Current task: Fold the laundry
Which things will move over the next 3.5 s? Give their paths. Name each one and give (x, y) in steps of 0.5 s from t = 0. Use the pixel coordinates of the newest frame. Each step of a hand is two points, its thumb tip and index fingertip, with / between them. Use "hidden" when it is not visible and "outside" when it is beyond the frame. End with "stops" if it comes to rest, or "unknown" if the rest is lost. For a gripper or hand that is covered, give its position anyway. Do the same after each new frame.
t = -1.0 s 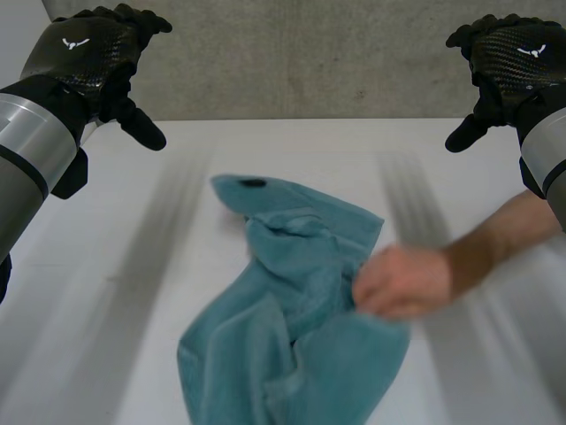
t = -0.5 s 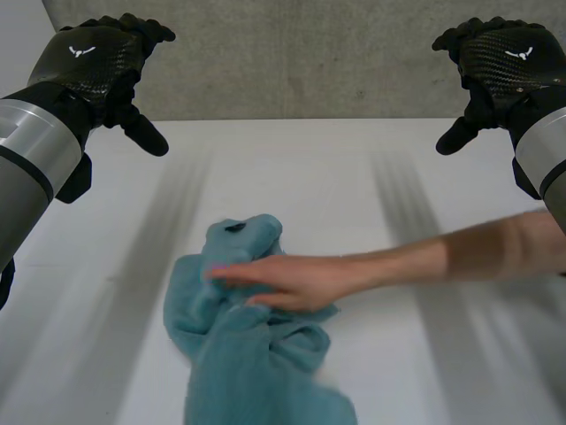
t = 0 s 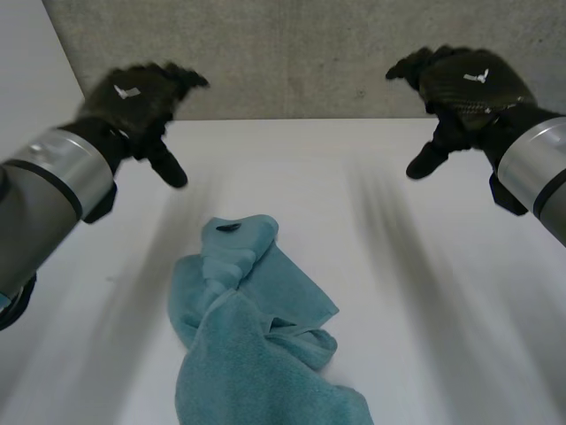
teal towel: (255, 345) (255, 345) (305, 184) (279, 282) (279, 282) (279, 282) (276, 275) (264, 248)
left robot hand: (182, 183)/(207, 84) (203, 297)/(240, 254) (180, 158)/(190, 124) (198, 378)/(233, 301) (209, 221)/(222, 154) (200, 263)/(213, 214) (202, 254)/(211, 222) (192, 199)/(198, 173)
right robot hand: (412, 174)/(387, 76) (306, 406)/(245, 310) (403, 120)/(400, 84) (450, 308)/(409, 245) (416, 216)/(393, 138) (389, 282)/(354, 219) (398, 256)/(368, 208) (398, 177)/(378, 148)

